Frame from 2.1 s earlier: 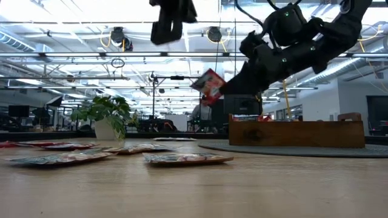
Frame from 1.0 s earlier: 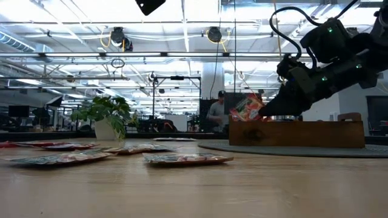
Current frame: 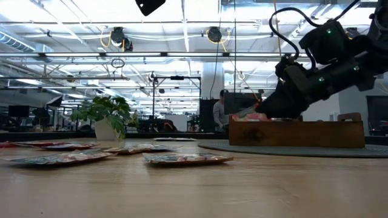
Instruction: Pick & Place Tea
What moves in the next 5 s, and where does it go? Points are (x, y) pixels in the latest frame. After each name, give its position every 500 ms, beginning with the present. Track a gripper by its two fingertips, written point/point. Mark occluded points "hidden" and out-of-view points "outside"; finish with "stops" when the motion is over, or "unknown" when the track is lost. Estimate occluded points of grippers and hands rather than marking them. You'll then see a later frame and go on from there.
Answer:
robot's left gripper: (155, 3)/(157, 6) (155, 3)/(157, 6) (155, 3)/(157, 6) (155, 3)/(157, 6) (155, 3)/(157, 6) (155, 3)/(157, 6) (147, 2)/(150, 5) (139, 25)/(141, 25) (104, 62)/(105, 52) (77, 110)/(79, 105) (84, 123)/(100, 108)
robot's right gripper: (253, 111)/(255, 115) (243, 90)/(244, 96) (243, 101)/(245, 103) (242, 84)/(243, 86) (255, 117)/(255, 117) (249, 111)/(249, 111) (249, 75)/(249, 75) (269, 69)/(268, 70) (275, 61)/(272, 67) stops

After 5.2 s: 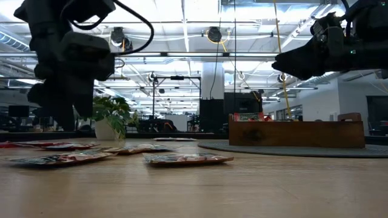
red tea packet: (41, 144) (41, 144) (41, 144) (41, 144) (41, 144) (41, 144) (41, 144) (41, 144) (44, 144) (49, 144) (55, 143)
robot's left gripper: (75, 132)/(91, 118) (45, 155)/(47, 147) outside (62, 124)/(63, 120) (83, 131)/(87, 119) (78, 143)/(88, 131) (77, 143)/(89, 130) (75, 151)/(87, 140) (39, 150)/(49, 148) (46, 144)/(59, 149) (52, 146)/(87, 143)

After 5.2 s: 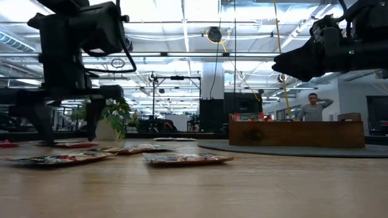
red tea packet: (74, 145) (79, 144) (84, 144) (100, 131) (147, 93) (192, 68) (221, 59) (231, 55) (229, 58) stops
robot's left gripper: (50, 146)/(88, 143) (57, 154)/(93, 152) (67, 153)/(85, 152) (83, 150)/(86, 150) (154, 91)/(156, 91) (192, 74)/(193, 75) (223, 67)/(224, 67) stops
robot's right gripper: (274, 64)/(272, 70) (274, 68)/(272, 75) (274, 68)/(272, 75) (274, 68)/(272, 75) (274, 65)/(272, 74) (256, 60)/(256, 68) (244, 61)/(246, 68) (242, 47)/(241, 58) (233, 50)/(233, 58) (231, 51)/(232, 59) (231, 54)/(231, 58)

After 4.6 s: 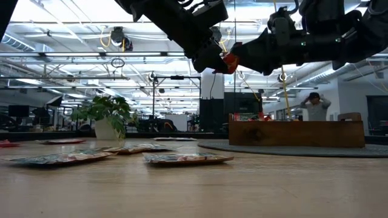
red tea packet: (229, 59) (229, 59) (229, 58) (229, 58) (227, 58) (226, 58) (227, 57) (233, 58) (247, 81) (253, 101) (248, 110)
robot's left gripper: (226, 66)/(226, 66) (226, 65)/(227, 66) (227, 64)/(228, 65) (227, 63)/(228, 65) (223, 59)/(232, 65) (205, 37)/(211, 40) (190, 25)/(192, 15) (179, 15)/(181, 4) stops
robot's right gripper: (231, 52)/(232, 60) (231, 54)/(231, 57) (231, 56)/(231, 56) (231, 56)/(231, 56) (231, 56)/(231, 56) (232, 58)/(232, 58) (232, 59)/(232, 59) (238, 57)/(238, 57) (252, 81)/(252, 81) (260, 99)/(260, 99) (253, 110)/(253, 110)

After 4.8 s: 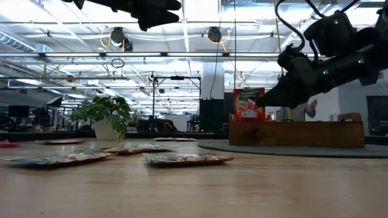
red tea packet: (249, 105) (247, 116) (248, 118) (249, 121) (249, 122) (248, 127) stops
robot's left gripper: (180, 17)/(182, 6) (180, 17)/(182, 6) (180, 17)/(182, 6) (180, 18)/(182, 5) (180, 18)/(182, 5) (180, 18)/(182, 6) (180, 18)/(182, 6) (170, 43)/(172, 35) (130, 83)/(131, 79) (108, 55)/(104, 40) (51, 102)/(59, 100)
robot's right gripper: (254, 103)/(254, 103) (253, 115)/(253, 115) (252, 111)/(253, 112) (250, 102)/(252, 106) (247, 91)/(246, 94) (242, 117)/(242, 117) (238, 104)/(238, 104) (233, 66)/(232, 68) (249, 35)/(244, 42) (262, 37)/(259, 43) (262, 39)/(259, 45)

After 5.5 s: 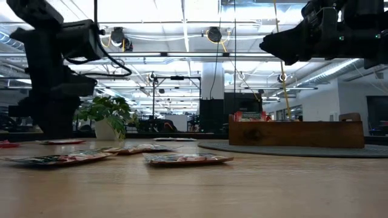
red tea packet: (61, 142) (62, 142) (63, 142) (64, 141) (67, 140) (76, 134) (108, 104) (160, 86) (190, 73) (200, 71) (204, 71)
robot's left gripper: (56, 141)/(68, 139) (67, 139)/(76, 138) (64, 128)/(70, 131) (50, 148)/(58, 150) (54, 149)/(58, 150) (62, 146)/(62, 146) (106, 105)/(106, 105) (158, 87)/(158, 87) (187, 70)/(187, 70) (192, 70)/(191, 70) (196, 70)/(196, 70)
robot's right gripper: (262, 39)/(258, 45) (262, 39)/(258, 44) (261, 41)/(258, 46) (261, 41)/(258, 46) (261, 41)/(258, 46) (262, 41)/(258, 46) (262, 41)/(258, 47) (252, 37)/(249, 46) (230, 72)/(230, 77) (211, 62)/(208, 75) (204, 69)/(201, 78)

